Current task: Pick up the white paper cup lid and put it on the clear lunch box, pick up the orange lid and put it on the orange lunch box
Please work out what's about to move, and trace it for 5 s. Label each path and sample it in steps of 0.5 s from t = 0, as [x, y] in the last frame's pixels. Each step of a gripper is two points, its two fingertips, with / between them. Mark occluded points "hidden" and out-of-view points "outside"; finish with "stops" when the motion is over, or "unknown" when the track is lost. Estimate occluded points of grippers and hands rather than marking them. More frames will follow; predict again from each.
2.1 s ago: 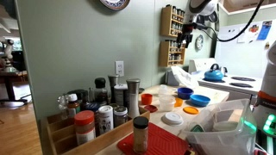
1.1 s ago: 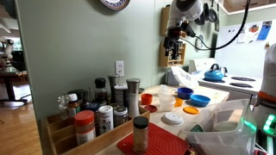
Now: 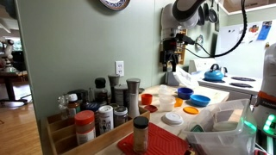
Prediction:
white cup lid: [173, 118] [173, 118] [173, 118] [173, 118] [173, 118] [173, 118] [173, 118] [173, 119] [173, 116] [173, 110] [171, 101]
gripper: [173, 72]/[165, 72] [177, 79]/[168, 82] [178, 90]/[169, 93] [178, 105]/[168, 111] [180, 112]/[169, 117] [179, 114]/[168, 119] [179, 114]/[168, 119] [178, 114]/[168, 120] [177, 114]/[167, 119] [182, 105]/[173, 110] [181, 90]/[172, 94]

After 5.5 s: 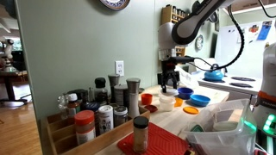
white cup lid: [169, 92] [168, 95] [167, 97] [167, 96] [167, 95] [168, 95] [168, 95] [168, 96] [167, 96] stops
gripper: [175, 90]/[165, 92] [172, 93]/[162, 96] [172, 94]/[163, 97] [171, 92]/[162, 94] [172, 92]/[163, 94] [172, 92]/[163, 95] [173, 91]/[162, 94] [174, 92]/[164, 95] [178, 93]/[168, 97] [182, 94]/[172, 99] [183, 94]/[173, 98]

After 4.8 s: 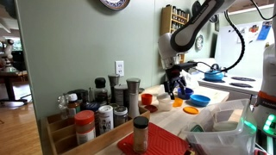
gripper: [183, 95]/[173, 99] [180, 90]/[170, 93] [175, 89]/[164, 92] [171, 93]/[161, 96] [169, 94]/[159, 97] [168, 93]/[159, 96] [172, 92]/[163, 95] [173, 92]/[165, 95] stops

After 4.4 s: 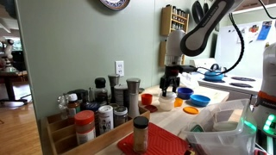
white cup lid: [168, 96] [169, 96] [169, 97] [169, 98] [168, 98] [168, 98] [166, 98] [164, 99] stops
gripper: [173, 94]/[164, 96] [174, 93]/[166, 96] [174, 93]/[166, 95] [174, 93]/[166, 95] [172, 94]/[164, 96] [169, 95]/[162, 97] [165, 95]/[159, 97] [165, 95]/[158, 98] [167, 92]/[160, 95] [187, 91]/[182, 96] [187, 92]/[182, 97]

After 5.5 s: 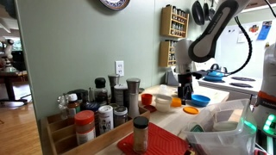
orange lid: [191, 111] [191, 111] [191, 111] [191, 111] [191, 111] [191, 110] [190, 106] [186, 100] [182, 96] [179, 97] [177, 98]
gripper: [189, 100]/[184, 104] [190, 102]/[185, 107] [193, 105]/[188, 111] [194, 108]/[190, 113] [194, 108]/[190, 113] [194, 108]/[190, 113] [194, 104]/[189, 108] [190, 98]/[185, 102] [185, 94]/[180, 98] [182, 95]/[177, 98] [180, 97]/[175, 100]

